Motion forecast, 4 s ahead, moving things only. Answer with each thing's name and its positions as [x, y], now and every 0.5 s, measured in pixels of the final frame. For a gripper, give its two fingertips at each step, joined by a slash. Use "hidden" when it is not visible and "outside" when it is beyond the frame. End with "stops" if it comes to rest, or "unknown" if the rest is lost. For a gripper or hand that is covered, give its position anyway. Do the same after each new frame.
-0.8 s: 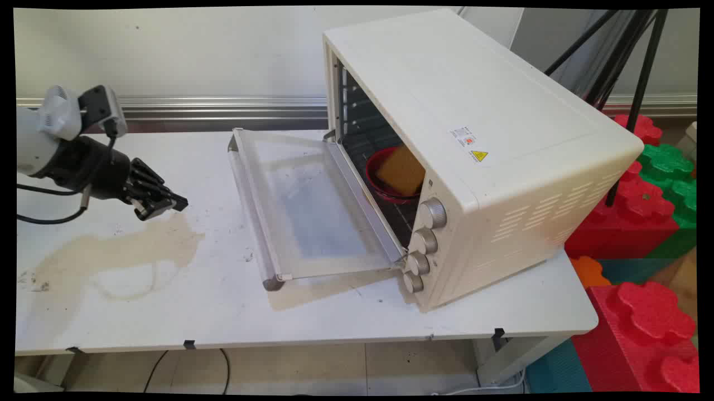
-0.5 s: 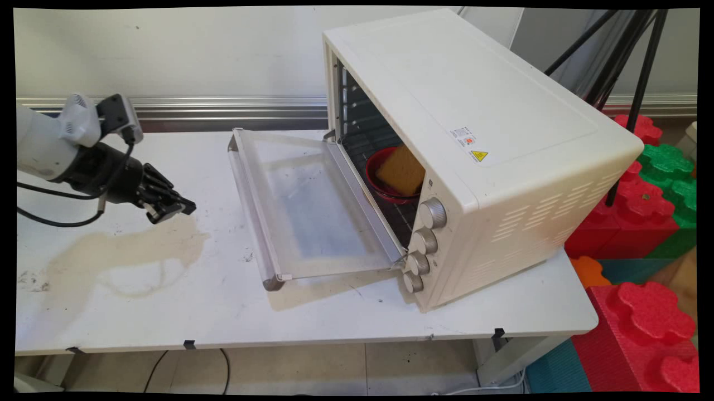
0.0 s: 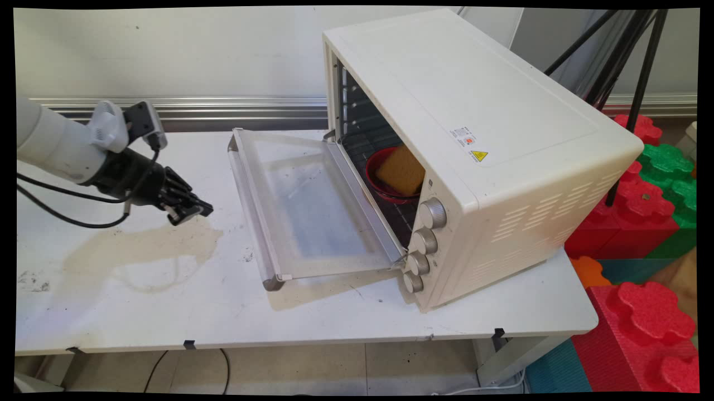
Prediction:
glass oven door with handle: [308, 205] [308, 205] [308, 205] [310, 204] [310, 199] [311, 193] [313, 189] [315, 185] [318, 180]
black robot gripper: [212, 208]/[207, 215] [228, 209]/[223, 216] [244, 209]/[239, 216] [255, 208]/[250, 215] [260, 203]/[255, 210] [261, 194]/[256, 201] [259, 185]/[254, 192] [258, 174]/[254, 181] [264, 163]/[259, 169]

